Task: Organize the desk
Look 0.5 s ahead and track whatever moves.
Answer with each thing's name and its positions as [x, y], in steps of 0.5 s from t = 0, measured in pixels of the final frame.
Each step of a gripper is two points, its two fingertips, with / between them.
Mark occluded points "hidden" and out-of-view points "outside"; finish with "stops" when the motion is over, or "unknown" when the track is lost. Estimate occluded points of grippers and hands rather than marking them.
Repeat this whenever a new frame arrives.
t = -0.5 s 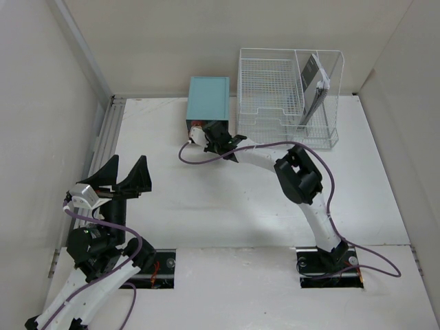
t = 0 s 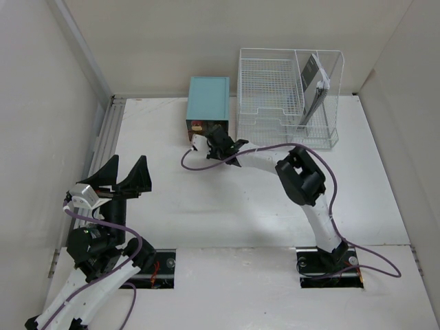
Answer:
robot's right gripper: [224, 150]/[224, 150] [210, 154]/[216, 128]

